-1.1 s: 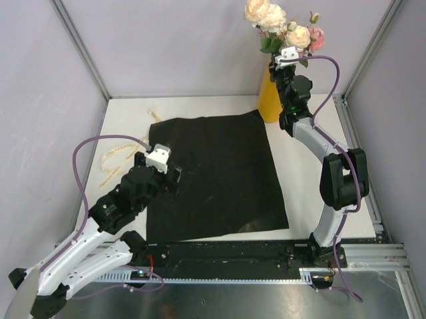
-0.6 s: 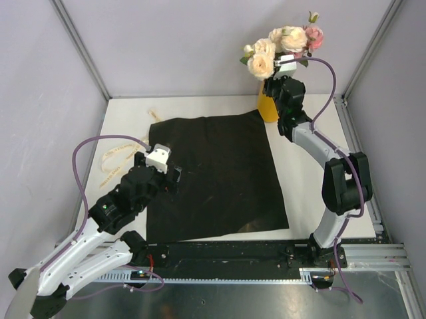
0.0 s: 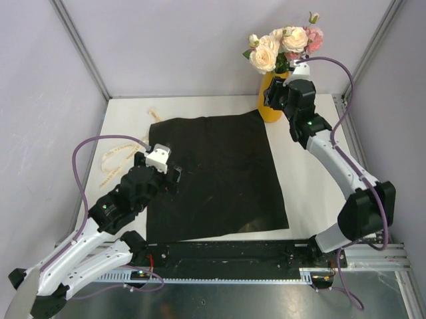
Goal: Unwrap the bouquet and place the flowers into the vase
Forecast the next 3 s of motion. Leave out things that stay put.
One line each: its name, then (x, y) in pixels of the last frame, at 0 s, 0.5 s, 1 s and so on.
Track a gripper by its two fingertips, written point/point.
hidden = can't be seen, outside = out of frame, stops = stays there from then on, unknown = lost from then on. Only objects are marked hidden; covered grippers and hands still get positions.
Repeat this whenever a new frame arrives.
robot's left gripper: (155, 164)/(179, 173) (155, 164)/(179, 173) (154, 164)/(178, 173) (154, 164)/(178, 173) (155, 164)/(179, 173) (162, 163)/(185, 173) (169, 158)/(191, 166)
robot's right gripper: (265, 92)/(277, 93) (264, 93)/(271, 93) (251, 65)/(257, 66) (271, 62)/(277, 65) (276, 87)/(283, 89) (260, 150)/(280, 148) (278, 169)/(300, 172)

